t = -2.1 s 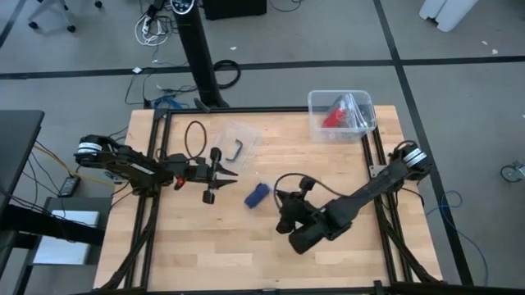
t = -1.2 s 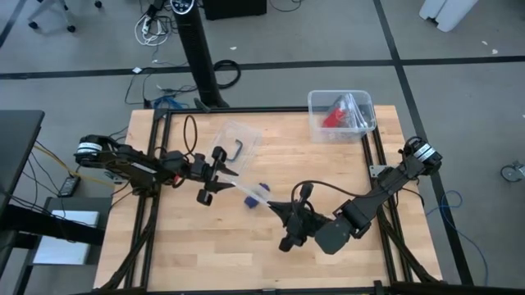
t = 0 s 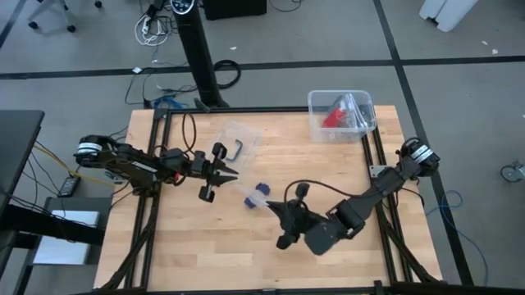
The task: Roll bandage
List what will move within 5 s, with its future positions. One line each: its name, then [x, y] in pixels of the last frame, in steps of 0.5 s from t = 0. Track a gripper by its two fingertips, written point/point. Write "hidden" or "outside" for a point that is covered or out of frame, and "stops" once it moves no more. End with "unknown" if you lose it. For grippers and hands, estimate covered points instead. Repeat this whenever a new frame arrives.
small clear zip bag: [250, 193] [256, 193] [250, 190] [253, 190] [260, 189] [259, 187] [258, 186] [256, 185] stops
robot's left gripper: [238, 174]/[237, 178] [239, 174]/[236, 183] [240, 176]/[237, 185] [238, 182]/[238, 182] [242, 181]/[242, 181] [243, 181]/[243, 181] [243, 181]/[243, 181] [244, 183]/[244, 183] [248, 182]/[248, 182] stops
robot's right gripper: [266, 202]/[266, 202] [272, 204]/[272, 204] [266, 200]/[266, 200] [265, 196]/[265, 196] [285, 201]/[288, 193] [276, 193]/[277, 191] [269, 187]/[269, 187] [260, 183]/[260, 183] [258, 181]/[258, 181] [256, 177]/[256, 177] [252, 176]/[252, 176]

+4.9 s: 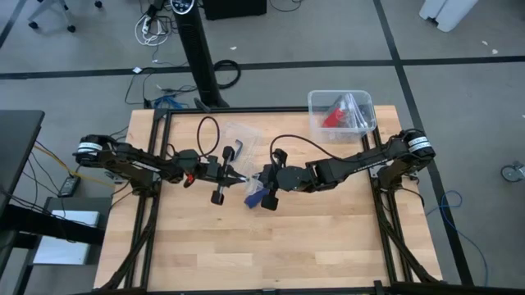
blue bandage roll: [257, 195] [257, 195] [257, 195] [257, 195] [257, 195] [257, 195] hidden hidden [244, 179] [247, 174] [253, 169]
small clear zip bag: [253, 183] [255, 185] [257, 179] [258, 173] [260, 167] [256, 163] [255, 164] [255, 166] [254, 168] [250, 169] [249, 169]
robot's left gripper: [249, 180]/[249, 180] [251, 180]/[251, 180] [251, 180]/[251, 180] [252, 179]/[252, 179] [251, 162]/[251, 162] [248, 154]/[248, 154] [248, 156]/[248, 156] [248, 158]/[248, 158] [248, 160]/[248, 160] [249, 170]/[249, 170] [250, 169]/[250, 169]
robot's right gripper: [253, 176]/[253, 176] [254, 180]/[254, 180] [268, 191]/[269, 185] [282, 201]/[286, 189] [271, 215]/[272, 202] [263, 206]/[262, 193] [259, 208]/[255, 195] [258, 204]/[254, 194] [242, 195]/[241, 189] [243, 173]/[244, 166] [251, 171]/[253, 165]

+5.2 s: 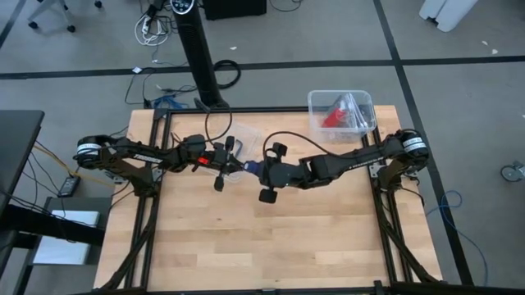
blue bandage roll: [256, 169] [264, 172] [268, 175] [268, 182] [272, 180] [276, 182] stops
small clear zip bag: [249, 169] [250, 170] [250, 170] [250, 170] [252, 172] [256, 175] [260, 179] [261, 181] [261, 182] stops
robot's left gripper: [250, 169]/[250, 169] [250, 169]/[250, 169] [250, 169]/[250, 169] [250, 169]/[250, 169] [251, 169]/[251, 169] [255, 172]/[255, 172] [258, 176]/[258, 176] [258, 177]/[258, 177] [258, 180]/[258, 180] [258, 184]/[258, 184] [257, 185]/[257, 185]
robot's right gripper: [254, 171]/[255, 165] [261, 176]/[263, 171] [266, 179]/[268, 173] [266, 186]/[267, 180] [270, 185]/[271, 180] [270, 187]/[271, 182] [275, 188]/[277, 185] [270, 189]/[272, 186] [267, 186]/[270, 181] [268, 186]/[270, 182] [270, 184]/[273, 178]

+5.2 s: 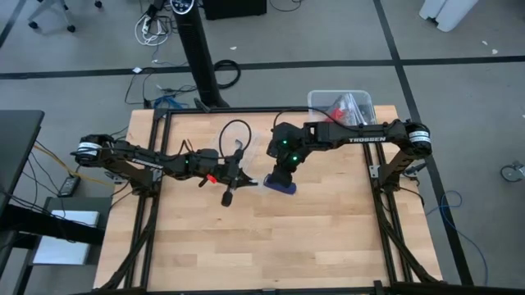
blue bandage roll: [280, 184] [279, 190] [277, 188] [276, 187] [280, 185] [310, 188] [332, 190] [324, 186] [324, 184] stops
small clear zip bag: [262, 185] [261, 191] [259, 193] [258, 193] [259, 196] stops
robot's right gripper: [270, 181]/[271, 179] [269, 187]/[270, 185] [265, 188]/[268, 183] [261, 187]/[264, 180] [280, 174]/[282, 164] [294, 190]/[299, 180] [325, 194]/[336, 188] [319, 199]/[331, 197] [321, 193]/[331, 192] [323, 186]/[337, 187] [318, 184]/[329, 185]

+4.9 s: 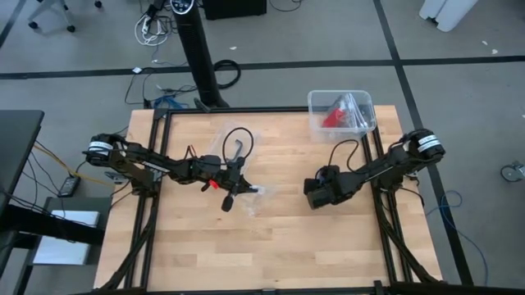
blue bandage roll: [323, 181] [308, 188] [292, 194] [280, 199] [278, 197] [269, 200] [268, 200] [267, 199] [266, 201] [266, 203] [262, 205]
robot's left gripper: [257, 191]/[257, 191] [257, 191]/[257, 191] [253, 196]/[253, 196] [254, 195]/[254, 195] [254, 195]/[254, 195] [257, 194]/[257, 194] [257, 196]/[257, 196] [257, 198]/[257, 198] [258, 197]/[258, 197] [255, 197]/[255, 197] [248, 199]/[248, 199]
robot's right gripper: [316, 184]/[329, 185] [306, 188]/[311, 185] [290, 200]/[292, 194] [287, 211]/[288, 205] [285, 203]/[287, 198] [275, 207]/[276, 203] [273, 208]/[278, 202] [272, 204]/[275, 199] [274, 204]/[279, 193] [288, 195]/[291, 184] [284, 198]/[285, 192]

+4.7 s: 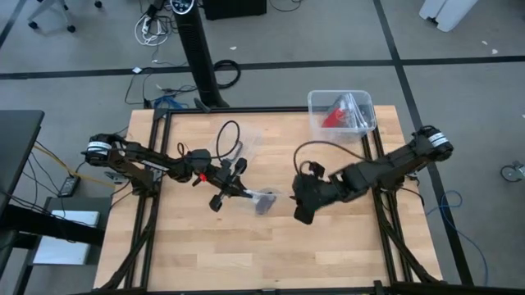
blue bandage roll: [265, 203] [260, 206] [259, 205] [259, 204] [259, 201] [257, 200] [254, 199] [254, 196] [259, 191] stops
small clear zip bag: [265, 202] [259, 203] [257, 203] [255, 202] [257, 198] [257, 196] [256, 194] [256, 192] [259, 188] stops
robot's left gripper: [252, 197]/[252, 197] [244, 198]/[244, 198] [241, 197]/[241, 197] [241, 197]/[241, 197] [244, 195]/[244, 195] [244, 191]/[244, 191] [243, 193]/[243, 193] [245, 188]/[245, 188] [244, 186]/[244, 186] stops
robot's right gripper: [291, 197]/[294, 188] [281, 198]/[282, 195] [271, 198]/[271, 193] [271, 199]/[271, 198] [261, 195]/[261, 195] [266, 189]/[266, 189] [272, 192]/[273, 189] [269, 188]/[270, 181] [248, 186]/[249, 183] [241, 187]/[242, 180] [243, 183]/[243, 177]

